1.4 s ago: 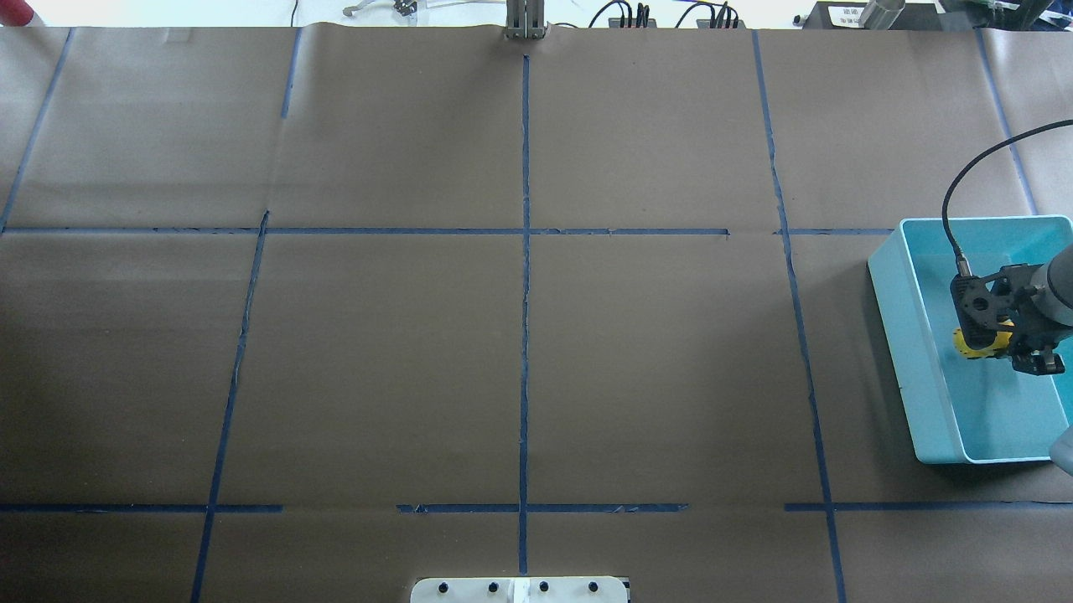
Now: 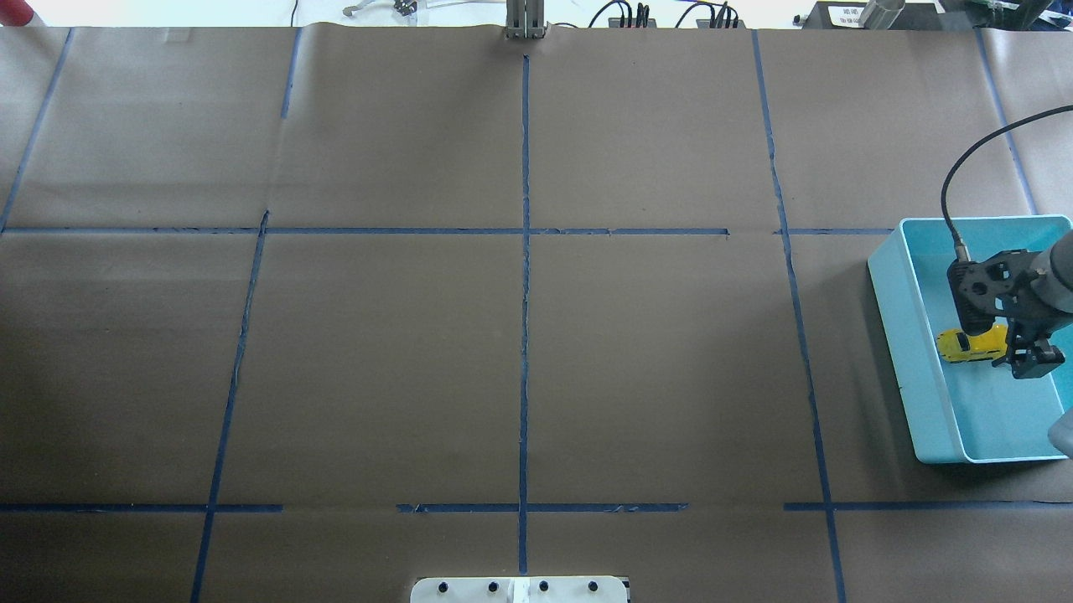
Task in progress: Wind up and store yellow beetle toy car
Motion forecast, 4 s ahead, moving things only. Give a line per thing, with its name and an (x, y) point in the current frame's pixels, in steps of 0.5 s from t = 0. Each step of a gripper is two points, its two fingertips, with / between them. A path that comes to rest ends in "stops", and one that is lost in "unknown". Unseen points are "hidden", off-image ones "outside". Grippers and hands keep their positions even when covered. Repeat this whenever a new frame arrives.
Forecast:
robot's right gripper: (989, 380)/(974, 319) outside outside outside outside outside outside outside outside

